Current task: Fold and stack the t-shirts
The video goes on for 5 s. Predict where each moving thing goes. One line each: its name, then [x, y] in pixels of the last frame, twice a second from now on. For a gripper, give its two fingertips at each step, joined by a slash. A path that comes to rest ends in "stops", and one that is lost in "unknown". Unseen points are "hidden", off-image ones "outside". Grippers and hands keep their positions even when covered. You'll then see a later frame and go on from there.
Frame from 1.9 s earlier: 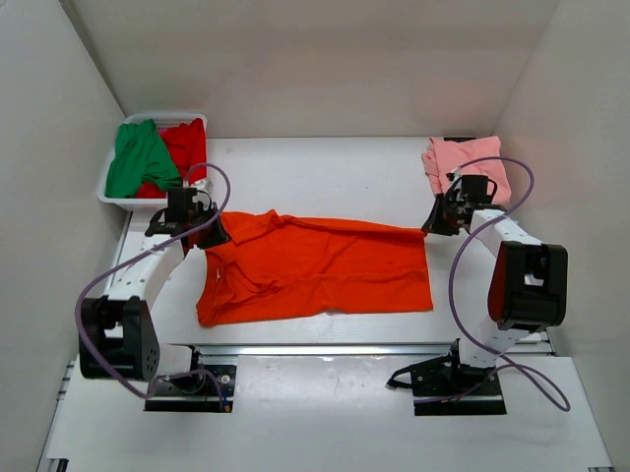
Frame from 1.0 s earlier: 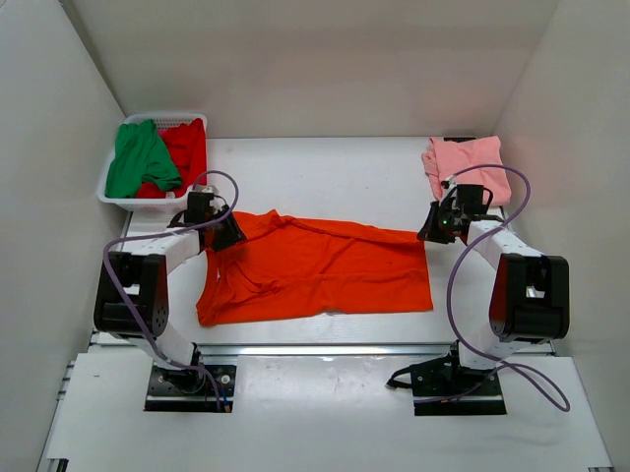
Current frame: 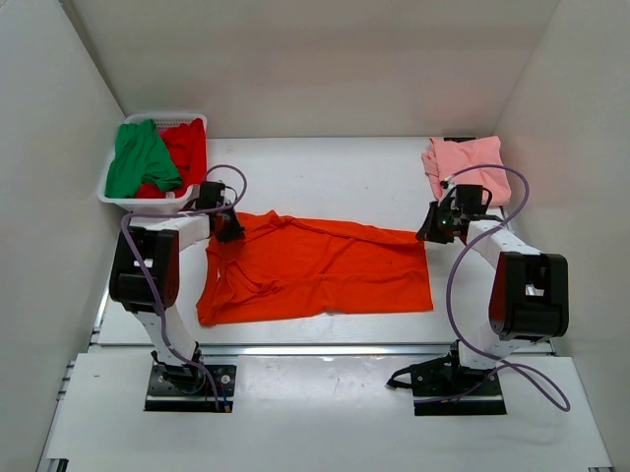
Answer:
orange t-shirt: [310, 268] [310, 270] [311, 275] [311, 279] [310, 281] [310, 281] [310, 281] [317, 268] [325, 246] [318, 245] [318, 245]
robot's left gripper: [242, 236]/[242, 236] [235, 222]/[235, 222] [227, 258]/[227, 258] [221, 265]/[221, 265] [221, 277]/[221, 277] [212, 282]/[226, 276] [238, 279]/[249, 275] [259, 247]/[268, 243] [303, 185]/[311, 182] [308, 165]/[317, 160] [277, 269]/[290, 267]
robot's right gripper: [418, 236]/[419, 236] [421, 237]/[423, 237] [425, 243]/[427, 244] [429, 245]/[431, 245] [425, 261]/[427, 261] [421, 267]/[435, 270] [398, 238]/[417, 238] [379, 278]/[394, 279] [329, 306]/[342, 306] [305, 311]/[328, 305] [342, 313]/[366, 310]

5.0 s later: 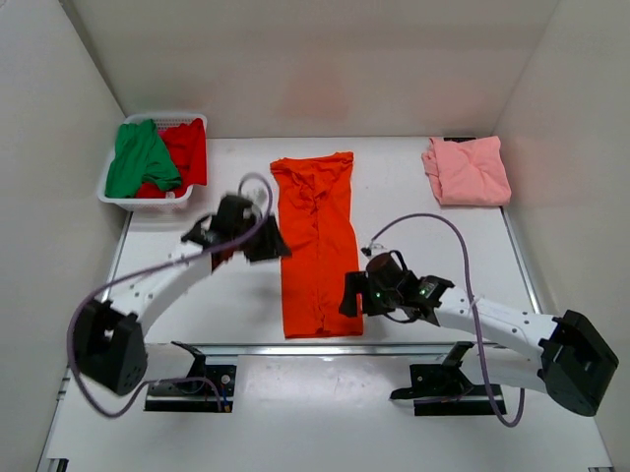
orange t-shirt: [318, 245] [318, 245] [318, 245] [316, 250] [314, 248] [315, 231] [315, 225] [315, 224] [315, 224] [315, 224] [316, 214]
robot's left gripper: [278, 255]/[291, 252] [270, 333]/[284, 330] [285, 329]/[299, 327] [287, 342]/[287, 342] [281, 318]/[281, 318] [284, 263]/[284, 263] [283, 237]/[286, 236] [270, 205]/[277, 199] [265, 293]/[275, 288] [267, 282]/[278, 276] [281, 241]/[281, 241]
robot's right gripper: [340, 309]/[364, 306] [346, 329]/[368, 329] [344, 330]/[354, 331] [350, 347]/[352, 346] [344, 317]/[346, 317] [346, 263]/[348, 264] [342, 236]/[346, 237] [343, 209]/[359, 212] [349, 285]/[368, 288] [341, 277]/[354, 281] [342, 258]/[344, 259]

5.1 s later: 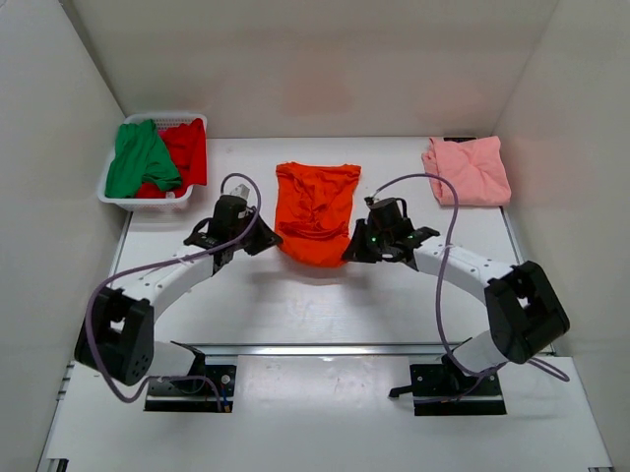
orange t-shirt: [316, 212] [311, 242] [311, 236] [311, 226] [311, 212] [309, 209] [309, 208] [309, 208] [309, 208] [305, 208] [332, 199]
robot's left gripper: [281, 240]/[281, 240] [269, 287]/[269, 287] [273, 271]/[273, 271] [272, 207]/[272, 207] [272, 193]/[272, 193] [252, 173]/[258, 166] [288, 186]/[294, 181] [295, 203]/[300, 198] [295, 203]/[300, 199] [295, 204]/[299, 200] [288, 214]/[294, 209]
robot's right gripper: [342, 257]/[344, 258] [351, 289]/[353, 289] [348, 268]/[350, 269] [346, 205]/[347, 205] [337, 182]/[338, 183] [329, 176]/[351, 179] [334, 178]/[360, 181] [318, 198]/[346, 200] [326, 208]/[355, 210] [316, 208]/[328, 210] [348, 194]/[351, 195]

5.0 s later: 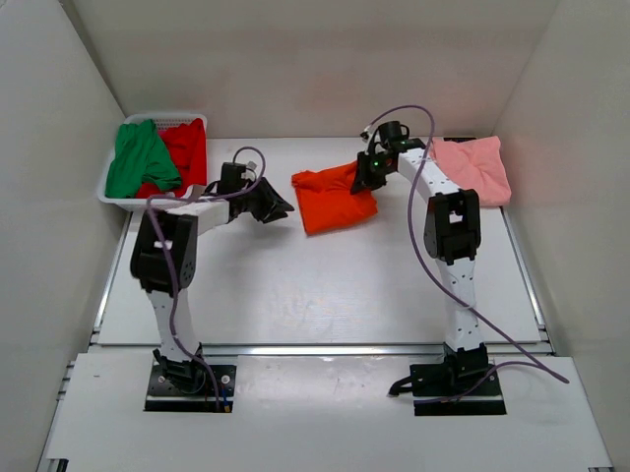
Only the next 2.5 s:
orange t-shirt: [334, 199] [416, 172] [461, 166] [460, 171] stops
robot's left gripper: [287, 215]/[292, 209] [276, 221]/[281, 216] [275, 229]/[281, 224] [277, 235]/[282, 230] [281, 240]/[287, 235] [250, 246]/[273, 234]
robot's right gripper: [352, 193]/[355, 193] [426, 159]/[429, 158] [477, 160]/[481, 159] [478, 167]/[481, 167] [478, 166]/[495, 163] [457, 135]/[496, 130]

